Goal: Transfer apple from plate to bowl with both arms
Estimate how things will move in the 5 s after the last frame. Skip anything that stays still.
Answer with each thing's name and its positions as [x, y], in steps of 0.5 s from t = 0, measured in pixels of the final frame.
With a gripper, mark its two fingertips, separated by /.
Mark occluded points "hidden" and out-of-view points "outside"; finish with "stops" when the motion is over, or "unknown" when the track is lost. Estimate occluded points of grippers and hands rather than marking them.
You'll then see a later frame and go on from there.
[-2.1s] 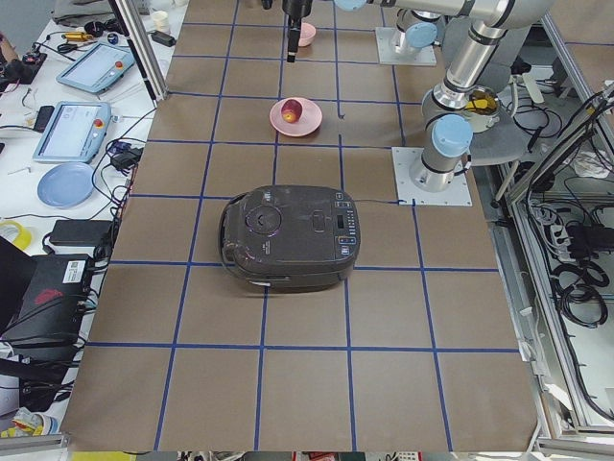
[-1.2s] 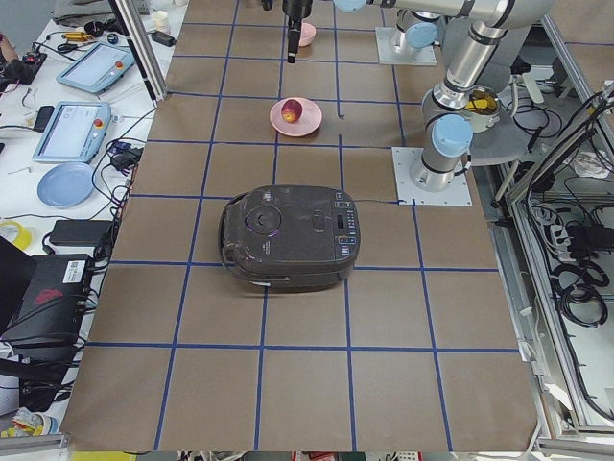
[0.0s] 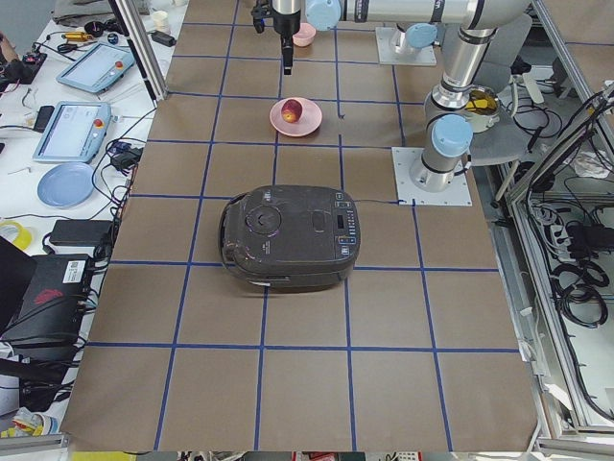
red apple: [292, 110] [292, 110] [292, 110] [292, 110] [287, 102] [280, 90] [280, 74] [282, 59] stops
robot's left gripper: [288, 80]/[286, 62] [294, 100]/[292, 84] [291, 112]/[293, 97] [290, 119]/[295, 105] [289, 117]/[293, 106] [280, 103]/[281, 91] [280, 85]/[278, 73] [286, 70]/[281, 58] stops
robot's right gripper: [311, 0]/outside [311, 0]/outside [311, 1]/outside [311, 1]/outside outside outside [301, 23]/[302, 14] [305, 38]/[306, 28] [304, 40]/[305, 31] [309, 42]/[309, 40] [305, 41]/[305, 41]

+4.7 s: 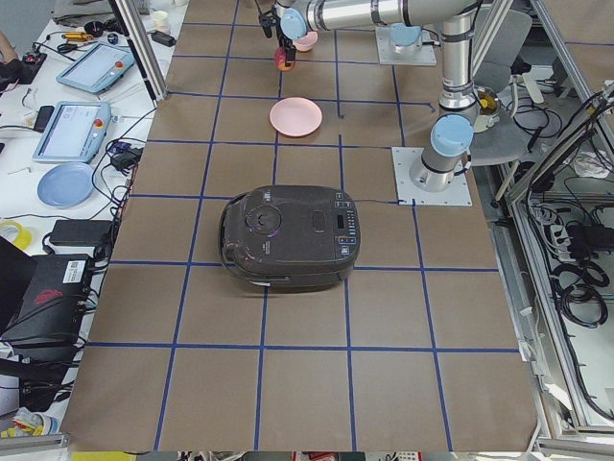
red apple: [284, 60] [284, 60] [284, 60] [285, 60] [285, 60] [289, 62] [295, 65] [299, 67] stops
small pink bowl: [304, 39] [301, 39] [300, 47] [300, 58] [299, 70] stops
robot's left gripper: [288, 70]/[283, 59] [288, 70]/[283, 59] [288, 70]/[283, 59] [288, 71]/[283, 59] [289, 71]/[284, 60] [296, 69]/[290, 58] [304, 74]/[298, 64] [306, 78]/[300, 67] [298, 70]/[292, 56] [292, 47]/[287, 29] [311, 28]/[308, 10]
robot's right gripper: [308, 41]/[308, 40] [303, 44]/[303, 43] [305, 58]/[305, 58] [308, 68]/[309, 67] [301, 64]/[305, 58] [293, 36]/[299, 26] [295, 3]/outside outside outside outside outside

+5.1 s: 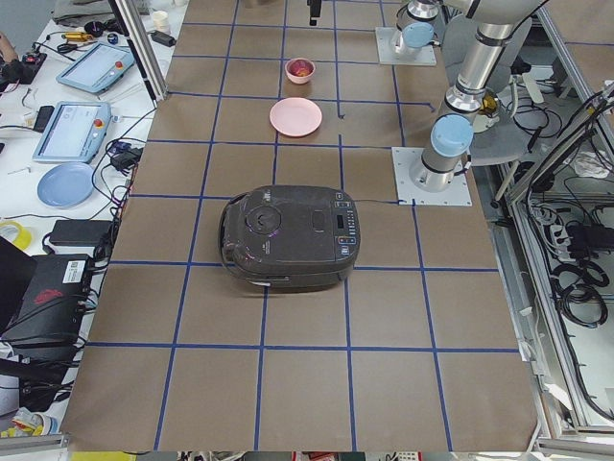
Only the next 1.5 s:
robot's left gripper: [312, 29]/[310, 11] [300, 45]/[301, 28] [289, 59]/[292, 42] [290, 60]/[293, 43]

